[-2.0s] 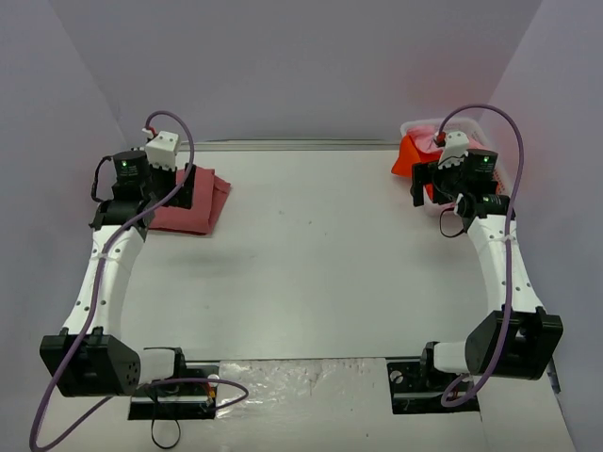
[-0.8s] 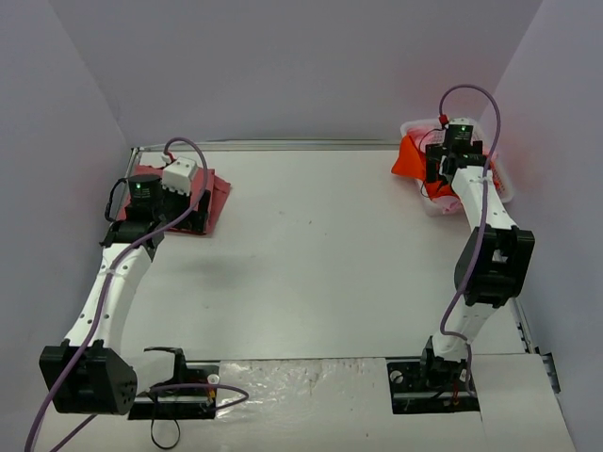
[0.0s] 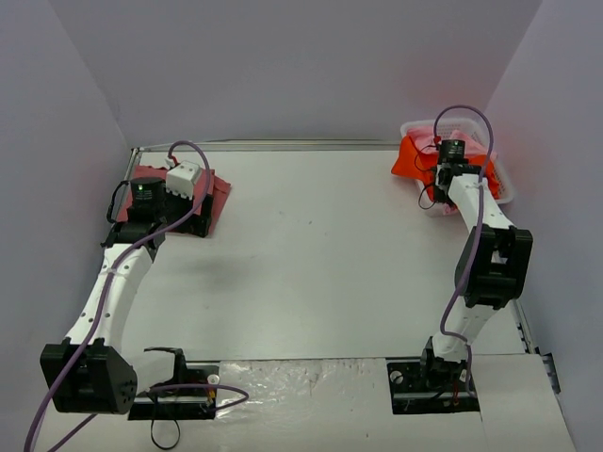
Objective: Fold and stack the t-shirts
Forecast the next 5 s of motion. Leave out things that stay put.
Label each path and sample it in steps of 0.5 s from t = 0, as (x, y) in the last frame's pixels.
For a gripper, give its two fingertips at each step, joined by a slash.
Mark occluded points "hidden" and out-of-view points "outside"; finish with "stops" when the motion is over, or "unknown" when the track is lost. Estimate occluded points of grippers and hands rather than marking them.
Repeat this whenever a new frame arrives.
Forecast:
orange t-shirt: (444, 169) (454, 160) (448, 187) (445, 186) (445, 186) (445, 186) (444, 186) (435, 188) (408, 192) (377, 199) (295, 242)
light pink t-shirt: (456, 168) (451, 172) (449, 187) stops
robot's right gripper: (446, 200)/(449, 200) (471, 156)/(474, 156) (458, 165)/(483, 164) (446, 172)/(475, 169) (431, 194)/(456, 191) (434, 186)/(458, 183) (438, 180)/(457, 179) (445, 182)/(447, 182) (471, 129)/(474, 129) (350, 146)/(355, 142) (351, 220)/(372, 195)

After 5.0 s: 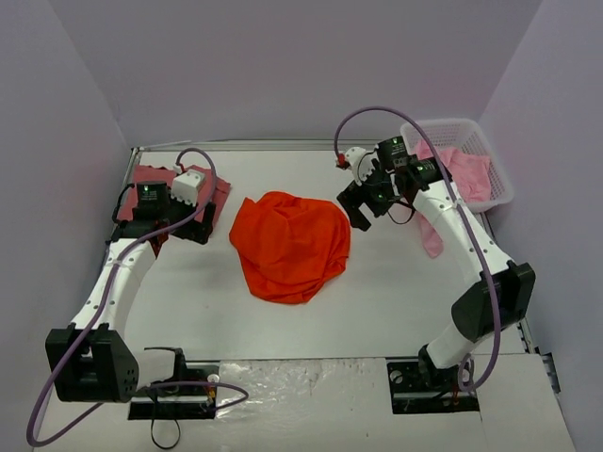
orange t-shirt: (289, 245) (289, 245) (289, 245) (290, 245) (302, 247) (306, 248) (305, 249) (304, 246) (296, 204) (303, 261) (297, 264)
robot's left gripper: (179, 218)/(211, 229) (187, 219)/(217, 232) (187, 220)/(217, 232) (189, 221)/(219, 234) (207, 206)/(234, 219) (245, 201)/(263, 208) (275, 206)/(285, 210) (269, 207)/(270, 208) (228, 160)/(230, 161) (214, 258)/(229, 279) (222, 239)/(242, 263)
robot's right gripper: (352, 225)/(373, 201) (355, 261)/(368, 243) (340, 255)/(351, 241) (345, 256)/(346, 255) (365, 248)/(366, 247) (364, 255)/(365, 254) (363, 259)/(364, 258) (366, 257)/(367, 256) (397, 183)/(399, 182) (397, 230)/(399, 229) (393, 238)/(394, 237)

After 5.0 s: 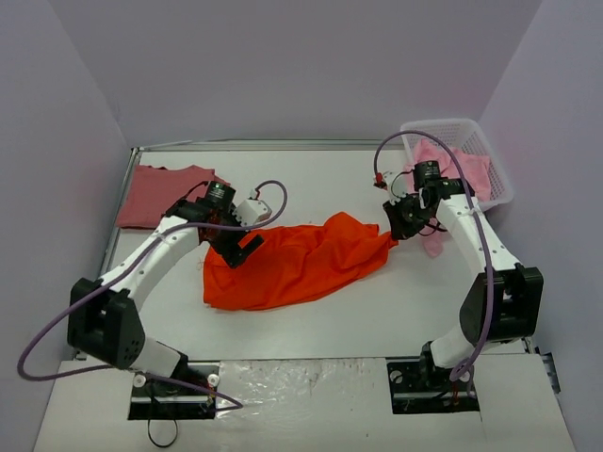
orange t-shirt: (297, 264) (296, 264) (296, 264) (296, 264) (296, 264) (291, 257) (282, 252) (281, 257) (276, 252) (294, 206) (337, 251)
robot's left gripper: (222, 239)/(242, 263) (239, 238)/(246, 246) (240, 240)/(249, 253) (239, 244)/(249, 258) (244, 254)/(245, 255) (224, 227)/(225, 228) (212, 231)/(213, 233) (210, 244)/(211, 246) (198, 233)/(200, 234) (186, 199)/(188, 201) (193, 246)/(196, 250)
robot's right gripper: (393, 238)/(394, 237) (389, 247)/(391, 246) (388, 247)/(390, 246) (389, 250)/(390, 249) (389, 250)/(391, 249) (401, 216)/(403, 215) (406, 213)/(408, 212) (406, 218)/(408, 218) (414, 216)/(416, 216) (426, 182)/(429, 181) (418, 210)/(420, 209)

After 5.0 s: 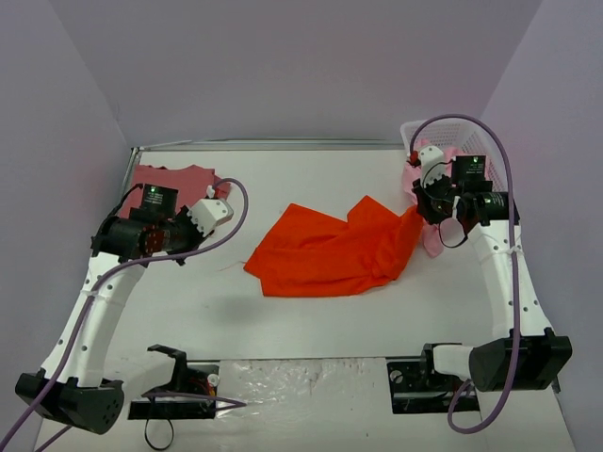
orange t-shirt: (336, 251) (341, 251) (346, 252) (351, 253) (351, 253) (351, 253) (351, 253) (351, 253) (351, 248) (344, 243) (342, 244)
robot's left gripper: (193, 246)/(196, 250) (218, 243)/(230, 257) (245, 234)/(255, 247) (251, 229)/(262, 241) (248, 234)/(259, 246) (244, 235)/(256, 247) (245, 235)/(257, 247) (246, 237)/(258, 249) (245, 241)/(256, 252) (222, 226)/(236, 237) (224, 227)/(239, 240)
robot's right gripper: (418, 210)/(420, 209) (403, 224)/(423, 213) (396, 233)/(414, 223) (387, 256)/(399, 247) (395, 255)/(409, 244) (408, 248)/(411, 246) (411, 235)/(423, 226) (418, 248)/(424, 244) (422, 229)/(424, 228) (383, 184)/(385, 182) (382, 185)/(384, 183)

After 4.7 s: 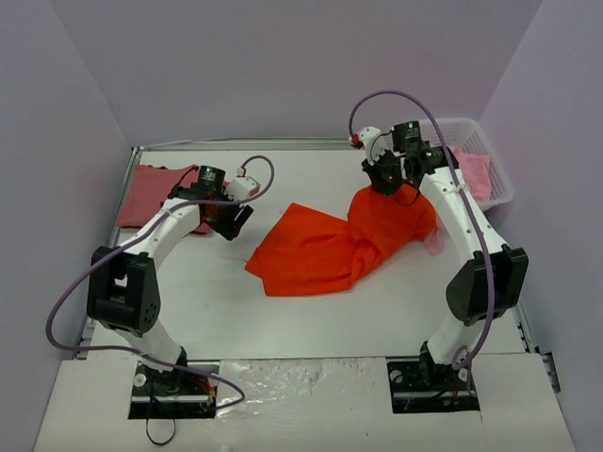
orange t-shirt: (341, 242) (343, 245) (344, 248) (345, 249) (345, 250) (345, 250) (346, 250) (347, 248) (336, 214) (327, 201) (326, 220)
robot's left gripper: (222, 223)/(236, 235) (232, 237)/(245, 250) (253, 262)/(262, 276) (256, 271)/(261, 280) (259, 275)/(265, 285) (259, 289)/(265, 298) (273, 297)/(277, 303) (270, 297)/(271, 298) (214, 184)/(216, 185) (207, 189)/(209, 190) (207, 217)/(209, 218)
robot's right gripper: (374, 189)/(376, 188) (394, 189)/(395, 187) (409, 220)/(411, 218) (407, 225)/(409, 224) (407, 229)/(409, 228) (406, 230)/(408, 229) (405, 232)/(407, 231) (406, 233)/(408, 232) (431, 158)/(433, 157) (436, 159)/(438, 158) (445, 180)/(447, 179)

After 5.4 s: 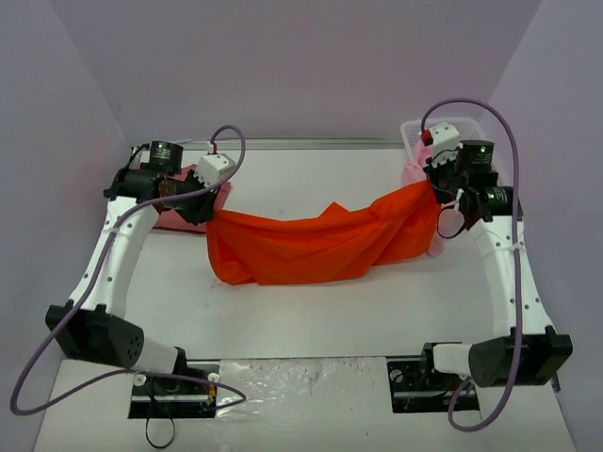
robot's left gripper: (212, 219)/(213, 220) (226, 223)/(230, 226) (226, 217)/(238, 230) (246, 265)/(251, 271) (250, 273)/(254, 277) (245, 277)/(249, 279) stops
robot's right gripper: (436, 185)/(438, 184) (416, 199)/(418, 199) (412, 204)/(414, 203) (410, 214)/(412, 213) (410, 214)/(412, 214) (410, 215)/(412, 214) (411, 217)/(413, 216) stops

